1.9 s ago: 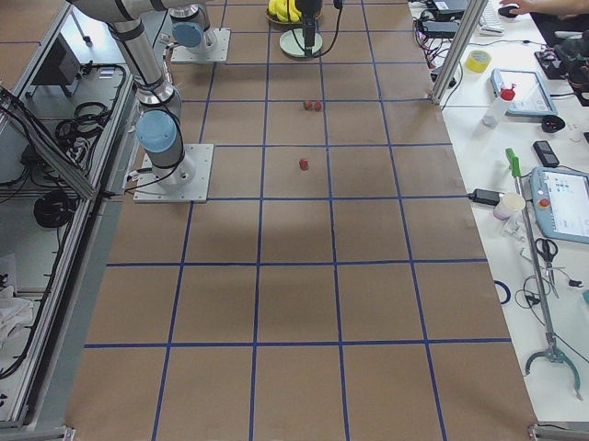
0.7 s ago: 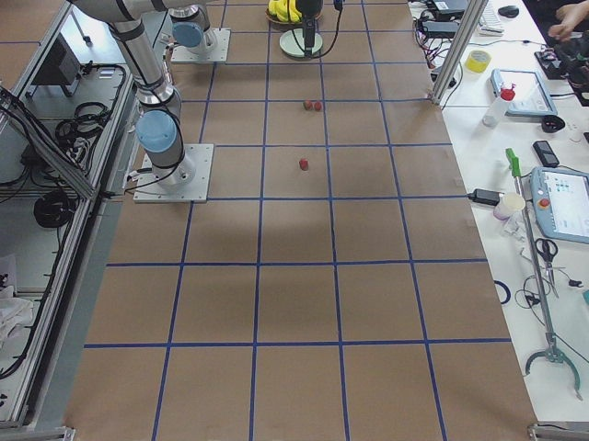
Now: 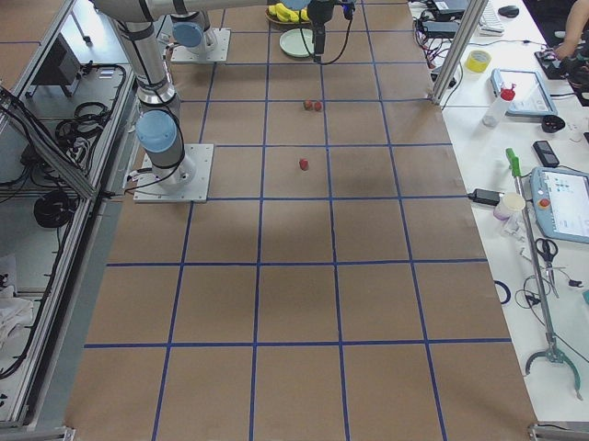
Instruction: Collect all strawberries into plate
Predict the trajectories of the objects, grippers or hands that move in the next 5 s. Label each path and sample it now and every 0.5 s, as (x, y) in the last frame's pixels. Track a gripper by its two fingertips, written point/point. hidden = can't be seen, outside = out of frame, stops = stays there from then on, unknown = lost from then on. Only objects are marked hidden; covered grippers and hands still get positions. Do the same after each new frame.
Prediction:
red strawberry: (318, 107) (318, 107) (318, 107) (317, 106) (314, 96) (311, 86) (307, 83) (304, 82) (304, 82) hidden hidden
robot's left gripper: outside outside outside outside outside outside outside outside outside (325, 6)/(327, 16) (315, 45)/(318, 56)
robot's right gripper: (315, 44)/(317, 61) (321, 57)/(321, 72) (325, 86)/(324, 101) (318, 99)/(317, 112) (317, 104)/(317, 109) (314, 83)/(313, 89) (303, 78)/(302, 84) (307, 68)/(306, 83) (320, 74)/(320, 90) (315, 90)/(315, 106) (312, 95)/(310, 111)

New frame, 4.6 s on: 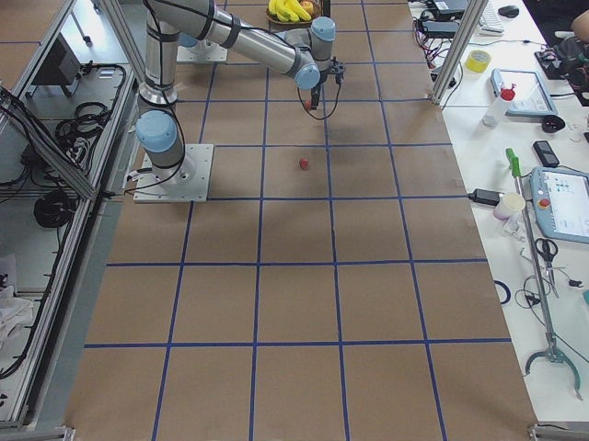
red strawberry: (308, 105) (308, 105) (308, 105) (309, 104) (312, 100) (313, 98) (312, 96) (311, 93) (306, 89) (301, 84) hidden
robot's left gripper: (323, 18)/(325, 28) (313, 52)/(316, 63) (304, 68)/(307, 80) (299, 72)/(301, 83) (300, 75)/(302, 85) (303, 78)/(305, 86) (304, 81)/(305, 86) (307, 75)/(308, 79) (312, 49)/(313, 53) (312, 36)/(311, 39) (309, 33)/(308, 39)
robot's right gripper: (315, 92)/(313, 108) (310, 96)/(309, 111) (305, 102)/(305, 113) (309, 102)/(309, 108) (312, 97)/(312, 103) (313, 95)/(313, 101) (313, 93)/(313, 99) (311, 91)/(311, 97) (305, 81)/(305, 87) (301, 77)/(301, 85) (306, 70)/(306, 86)

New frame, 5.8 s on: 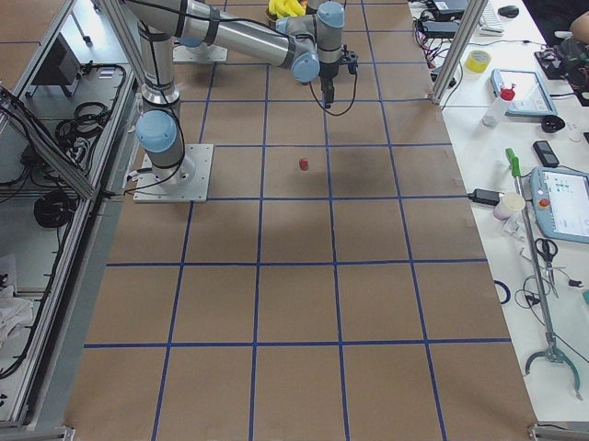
red strawberry: (304, 164) (304, 164) (304, 164) (305, 162) (308, 154) (311, 145) (312, 116) (306, 97) (301, 83) stops
robot's left gripper: (308, 41)/(308, 52) (309, 59)/(310, 69) (309, 72)/(310, 81) (304, 78)/(305, 84) (302, 80)/(302, 84) (312, 61)/(312, 65) (310, 39)/(310, 43) (306, 35)/(306, 39) (306, 30)/(306, 39) (310, 24)/(310, 35) (312, 39)/(312, 48)
robot's right gripper: (324, 91)/(327, 108) (313, 121)/(317, 138) (304, 149)/(308, 166) (302, 156)/(305, 171) (304, 161)/(306, 168) (312, 143)/(313, 150) (313, 108)/(312, 115) (305, 81)/(304, 88) (302, 76)/(301, 83) (309, 61)/(308, 77) (317, 61)/(316, 77)

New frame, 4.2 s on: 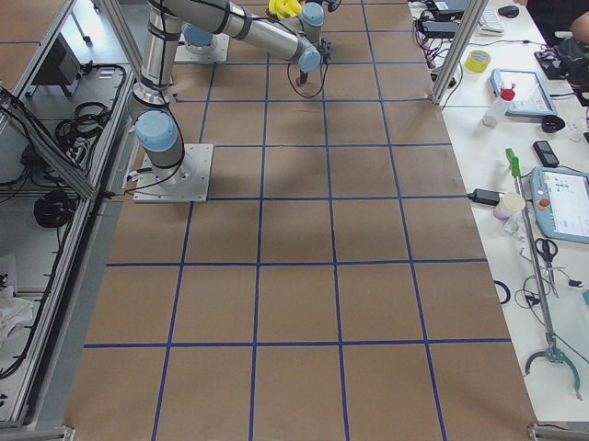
red strawberry: (301, 83) (301, 83) (301, 83) (301, 83) (301, 83) (301, 82) (303, 68) (306, 54) (307, 43) stops
robot's left gripper: (308, 26)/(307, 37) (311, 27)/(311, 37) (311, 48)/(312, 58) (305, 69)/(307, 80) (301, 78)/(301, 89) (300, 83)/(300, 90) (304, 78)/(304, 84) (315, 50)/(315, 55) (309, 39)/(309, 43) (305, 40)/(304, 45) (309, 15)/(308, 26)
robot's right gripper: (303, 69)/(302, 83) (313, 61)/(312, 77) (318, 60)/(318, 76) (324, 47)/(325, 63) stops

